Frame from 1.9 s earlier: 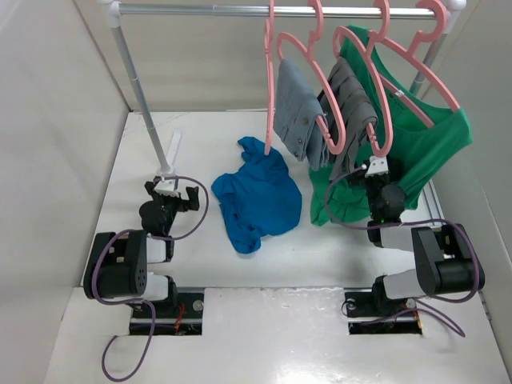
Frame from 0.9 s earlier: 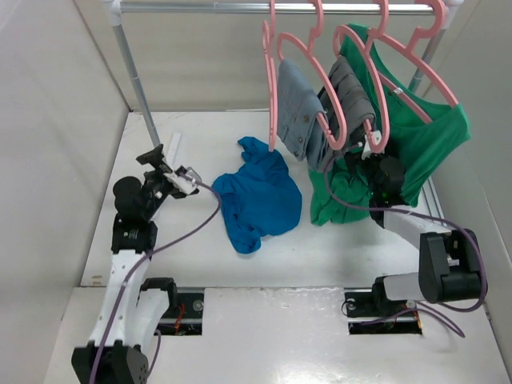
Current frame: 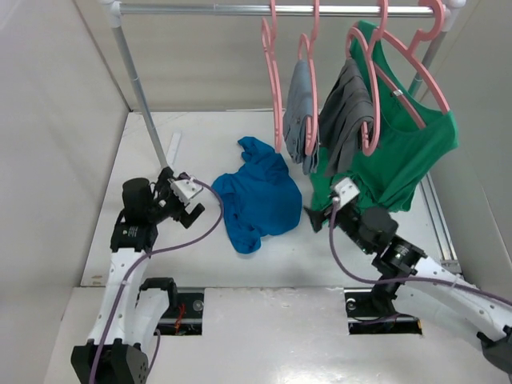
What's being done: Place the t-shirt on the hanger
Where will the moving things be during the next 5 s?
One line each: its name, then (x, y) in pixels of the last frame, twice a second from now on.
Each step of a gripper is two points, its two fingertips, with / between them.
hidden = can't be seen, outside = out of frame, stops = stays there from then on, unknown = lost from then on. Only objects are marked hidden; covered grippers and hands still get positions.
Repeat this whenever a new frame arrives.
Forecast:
pink hanger: (273, 73) (271, 74) (273, 74) (272, 74) (272, 74) (274, 74) (259, 68) (243, 66) (250, 126) (267, 144) (282, 167)
robot's left gripper: (181, 181)/(202, 205) (176, 184)/(199, 207) (179, 187)/(201, 212) (184, 188)/(206, 209) (183, 187)/(205, 207) (182, 187)/(204, 207) (181, 187)/(203, 207) (189, 193)/(200, 207) (211, 187)/(218, 201) (220, 183)/(226, 193) (222, 184)/(222, 185)
robot's right gripper: (302, 207)/(327, 187) (258, 260)/(262, 223) (256, 206)/(266, 153) (267, 72)/(311, 40) (256, 82)/(291, 63) (265, 84)/(287, 75) (267, 86)/(269, 85) (262, 82)/(264, 81) (265, 150)/(267, 148) (287, 159)/(289, 157) (293, 173)/(295, 171)

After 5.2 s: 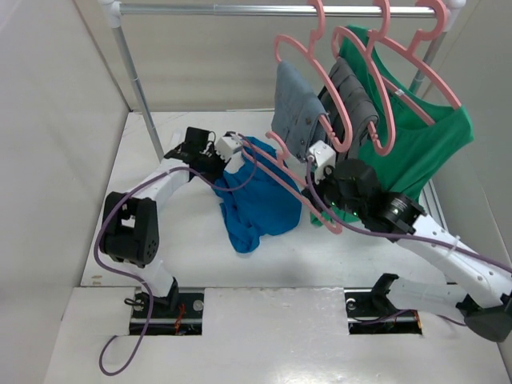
pink hanger: (286, 179) (285, 218) (280, 211) (274, 202) (268, 195) (271, 200) (267, 197) (269, 201) (270, 207) (270, 206) (268, 200)
robot's left gripper: (221, 175)/(222, 175) (219, 176)/(220, 176) (223, 179)/(224, 180) (233, 172)/(234, 173) (248, 175)/(249, 176) (231, 165)/(241, 193) (228, 140)/(239, 174) (243, 148)/(237, 177) (243, 178)/(235, 198) (244, 188)/(243, 190) (243, 190)/(243, 192)
robot's right gripper: (302, 191)/(303, 190) (303, 225)/(304, 224) (294, 218)/(295, 217) (285, 213)/(287, 212) (276, 202)/(277, 201) (280, 204)/(282, 203) (277, 206)/(278, 205) (277, 209)/(279, 207) (281, 215)/(282, 213) (281, 215)/(282, 213) (276, 212)/(287, 200)

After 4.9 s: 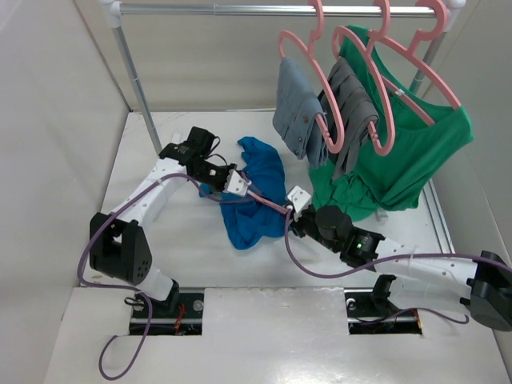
blue t-shirt: (251, 195) (248, 190) (237, 194) (236, 194) (236, 194) (244, 202) (247, 203) (250, 205) (254, 208) stops
pink hanger: (270, 204) (258, 182) (248, 178) (248, 178) (248, 178) (256, 206) (256, 211) (255, 214) (251, 222) stops
robot's left gripper: (243, 190)/(243, 192) (221, 179)/(222, 181) (215, 188)/(216, 190) (215, 190)/(216, 192) (215, 191)/(216, 193) (214, 208)/(214, 210) (215, 214)/(214, 216) (212, 207)/(212, 209) (225, 211)/(225, 213) stops
robot's right gripper: (279, 215)/(285, 207) (270, 191)/(293, 174) (245, 205)/(258, 194) (248, 209)/(263, 205) (260, 213)/(260, 213) (299, 219)/(299, 219) (317, 214)/(317, 214) (304, 202)/(304, 202) (269, 212)/(274, 201) (256, 219)/(261, 200) (250, 224)/(254, 207)

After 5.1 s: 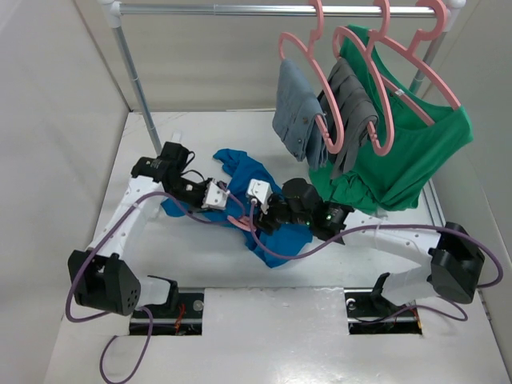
blue t-shirt: (251, 210) (252, 209) (253, 210) (263, 210) (270, 214) (267, 209) (258, 199) (238, 143) (239, 101) (241, 89) (237, 90)
pink hanger: (248, 223) (256, 216) (266, 210) (276, 207) (281, 205) (265, 189) (239, 165) (234, 88) (240, 45) (239, 34) (238, 35)
robot's left gripper: (224, 208)/(223, 210) (223, 202)/(223, 205) (211, 184)/(211, 193) (201, 178)/(201, 184) (186, 173)/(187, 177) (178, 153)/(181, 172) (157, 148)/(170, 172) (126, 132)/(151, 158) (130, 128)/(157, 153) (134, 133)/(160, 158) (136, 137)/(161, 161)
robot's right gripper: (248, 225)/(253, 207) (256, 217)/(257, 214) (269, 218)/(270, 216) (277, 217)/(278, 214) (293, 213)/(294, 210) (282, 210)/(282, 208) (253, 185)/(255, 183) (235, 106)/(238, 104) (250, 49)/(254, 48) (238, 56)/(240, 56) (237, 48)/(240, 47)

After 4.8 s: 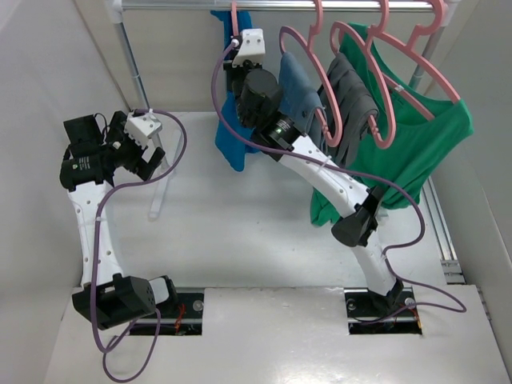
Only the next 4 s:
blue t-shirt: (239, 91) (235, 89) (235, 84) (236, 92) (236, 108) (241, 116) stops
pink hanger: (237, 35) (239, 34) (241, 31) (238, 35) (235, 49) (238, 54) stops
robot's left gripper: (136, 137)/(161, 161) (137, 137)/(161, 161) (147, 136)/(169, 162) (151, 140)/(171, 168) (153, 143)/(173, 171) (155, 151)/(174, 178) (153, 158)/(173, 183) (159, 177)/(177, 200) (153, 186)/(175, 205)
robot's right gripper: (236, 54)/(239, 54) (235, 45)/(238, 45) (235, 44)/(238, 45) (220, 49)/(239, 47) (208, 72)/(239, 60) (216, 118)/(251, 92) (241, 227)/(255, 194) (276, 248)/(296, 226) (305, 228)/(332, 223)

